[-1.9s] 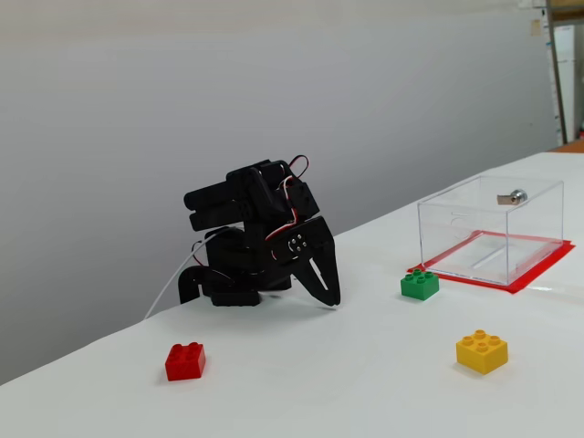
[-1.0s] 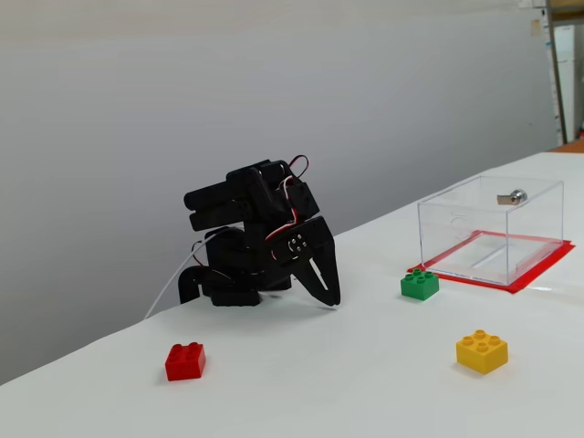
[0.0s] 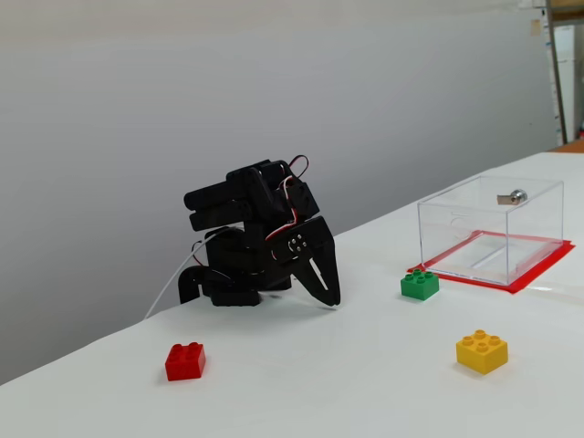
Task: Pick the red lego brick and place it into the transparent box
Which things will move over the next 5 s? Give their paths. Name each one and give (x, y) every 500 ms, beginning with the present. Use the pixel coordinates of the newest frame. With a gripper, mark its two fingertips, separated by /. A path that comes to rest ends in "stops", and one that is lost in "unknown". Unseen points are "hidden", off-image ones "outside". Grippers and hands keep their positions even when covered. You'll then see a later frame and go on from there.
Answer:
gripper: (317, 308)/(317, 308) (317, 308)/(317, 308) (319, 297)/(319, 297) (313, 287)/(313, 287) (289, 273)/(289, 273) (247, 266)/(247, 266) (211, 287)/(212, 287) (177, 301)/(177, 301) (167, 317)/(167, 317) (175, 318)/(175, 318) (176, 321)/(214, 320)

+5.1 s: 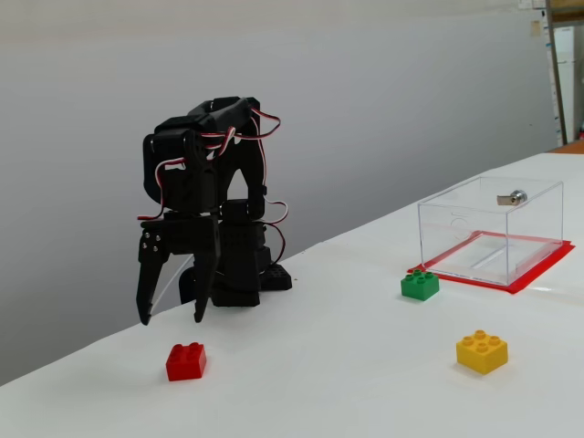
red lego brick: (185, 361) (185, 361) (185, 361) (185, 361) (185, 354) (185, 336) (213, 293) (262, 234) (332, 179) (405, 136) (432, 126)
gripper: (178, 321)/(220, 320) (185, 336)/(243, 332) (193, 343)/(252, 338) (190, 361)/(249, 357) (192, 364)/(228, 361) (181, 356)/(207, 355) (199, 294)/(229, 291) (235, 249)/(266, 245) (344, 210)/(370, 203) (421, 157)/(430, 150) (428, 145)/(426, 140)

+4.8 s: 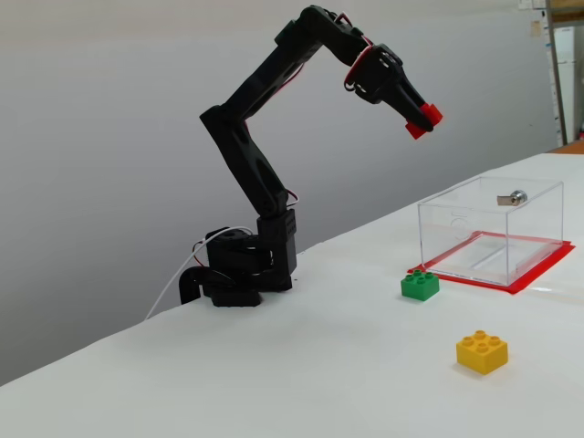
red lego brick: (423, 120) (444, 134) (463, 146) (477, 152) (487, 158) (475, 206) (467, 238) stops
gripper: (430, 147)/(431, 142) (436, 164)/(432, 159) (456, 171)/(449, 167) (473, 186)/(465, 181) (474, 181)/(465, 176) (473, 180)/(457, 171) (474, 181)/(461, 174) (461, 164)/(461, 164) (421, 127)/(421, 127) (376, 97)/(376, 97) (319, 139)/(319, 139)

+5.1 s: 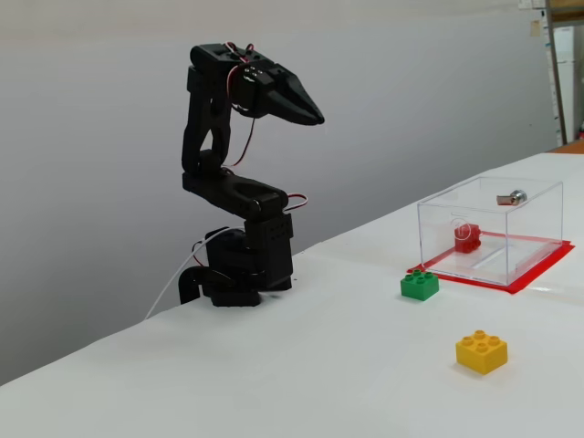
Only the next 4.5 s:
gripper: (314, 146)/(314, 146) (313, 176)/(313, 176) (337, 201)/(337, 201) (363, 249)/(363, 249) (371, 281)/(371, 281) (350, 304)/(350, 304) (324, 308)/(324, 308) (318, 308)/(318, 308) stops

